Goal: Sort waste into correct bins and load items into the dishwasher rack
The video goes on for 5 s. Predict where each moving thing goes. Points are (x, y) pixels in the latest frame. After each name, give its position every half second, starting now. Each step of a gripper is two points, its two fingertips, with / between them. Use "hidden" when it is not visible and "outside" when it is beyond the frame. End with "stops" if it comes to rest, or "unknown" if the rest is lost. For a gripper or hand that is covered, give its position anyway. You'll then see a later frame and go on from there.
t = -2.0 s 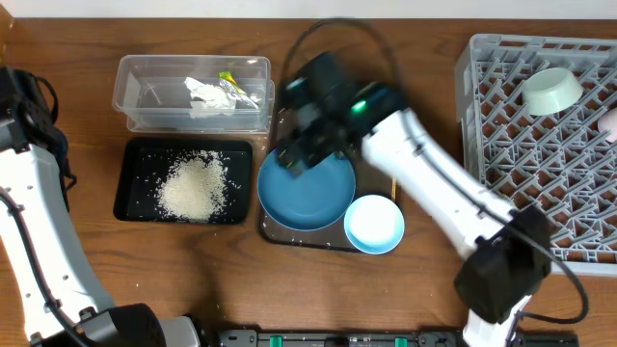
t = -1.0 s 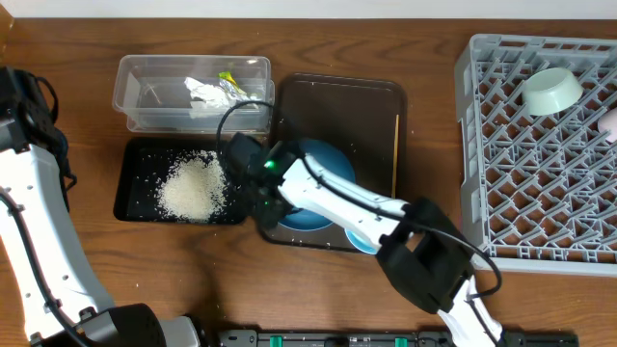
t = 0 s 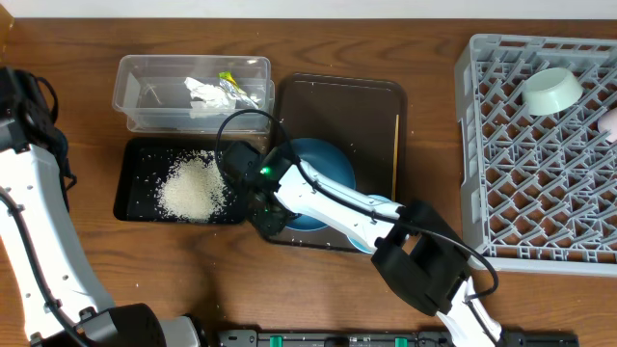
dark blue plate: (307, 184) (307, 184) (317, 167) (348, 111) (458, 102) (556, 109) (577, 113) (574, 108) (564, 125) (574, 137) (558, 114)
robot's right gripper: (274, 221)/(282, 213) (281, 221)/(284, 218) (273, 203)/(273, 203) (294, 132)/(294, 132) (424, 90)/(424, 90) (507, 74)/(507, 74) (538, 77)/(538, 77) (541, 73)/(541, 73) (524, 99)/(524, 99) (559, 107)/(559, 107) (543, 102)/(543, 102)

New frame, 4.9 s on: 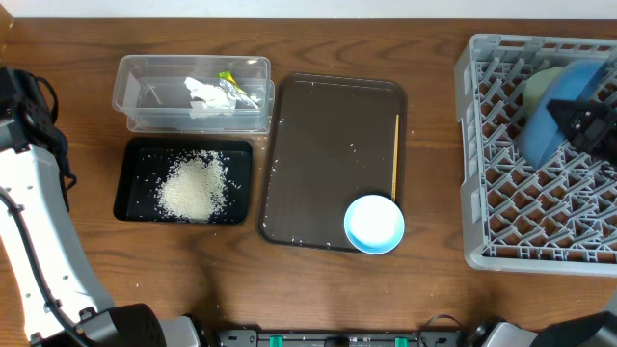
dark blue plate: (561, 113) (548, 121) (557, 122) (560, 121) (565, 121) (591, 138) (590, 167) (580, 185) stops
light blue bowl: (374, 224) (374, 224) (374, 224) (374, 224) (374, 224) (374, 224) (374, 224) (374, 224) (374, 224) (374, 224) (369, 210)
robot's right gripper: (543, 101)/(543, 101) (537, 110)/(537, 110) (543, 114)/(543, 114) (554, 102)/(554, 102) (551, 111)/(551, 111) (564, 146)/(566, 150) (560, 167)/(561, 170) (561, 136)/(578, 156) (426, 121)/(455, 124) (337, 205)/(372, 197) (346, 235)/(355, 232)

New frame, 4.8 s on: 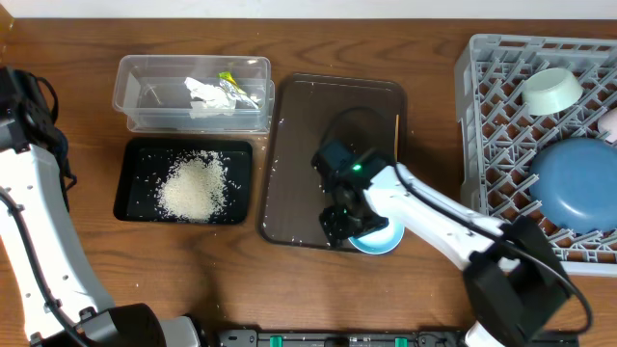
light blue bowl: (374, 224) (362, 189) (351, 154) (397, 100) (433, 74) (507, 83) (615, 67) hidden hidden hidden hidden
robot's right gripper: (336, 236)/(365, 226) (349, 230)/(349, 230) (328, 152)/(328, 152) (371, 90)/(371, 90) (407, 67)/(407, 67) (497, 74)/(497, 74) outside outside outside outside outside

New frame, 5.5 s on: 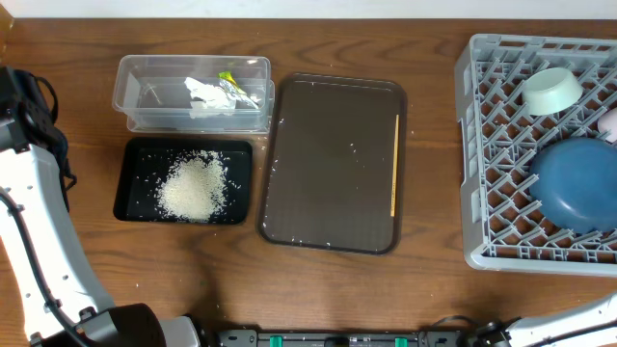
robot's right gripper: outside outside outside outside outside outside outside outside outside outside (570, 46)/(595, 66)

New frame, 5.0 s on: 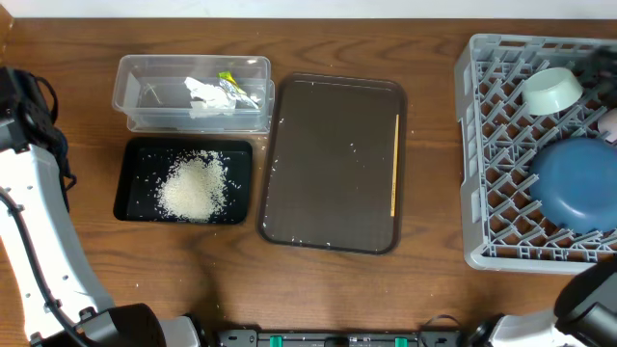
wooden chopstick: (395, 166) (395, 166) (395, 166) (395, 166) (395, 166) (395, 166) (395, 166) (385, 167) (416, 138) (445, 107) (429, 105)
robot's right gripper: (570, 46)/(595, 66) (383, 81)/(411, 85) (379, 113)/(409, 115) (350, 131)/(392, 129) (364, 135)/(400, 136) (368, 149)/(400, 152) (369, 155)/(399, 158) (385, 160)/(388, 160) (394, 133)/(394, 133) (468, 100)/(468, 100) (491, 94)/(497, 95)

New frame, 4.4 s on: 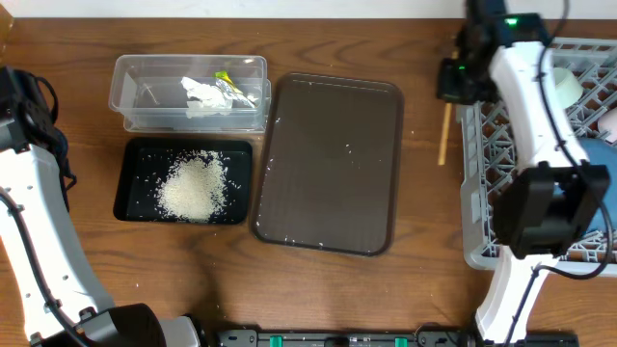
wooden chopstick: (448, 108) (432, 105) (416, 103) (414, 105) (415, 109) (415, 110) (416, 111) (429, 106) (475, 70) (490, 85) (485, 100)
robot's right gripper: (456, 100)/(456, 100) (491, 94)/(496, 95) (484, 94)/(500, 96) (419, 89)/(445, 94) (406, 99)/(431, 101) (410, 123)/(431, 124) (426, 128)/(426, 128) (426, 126)/(426, 126) (484, 88)/(484, 88) (485, 111)/(485, 111) (485, 120)/(485, 120)

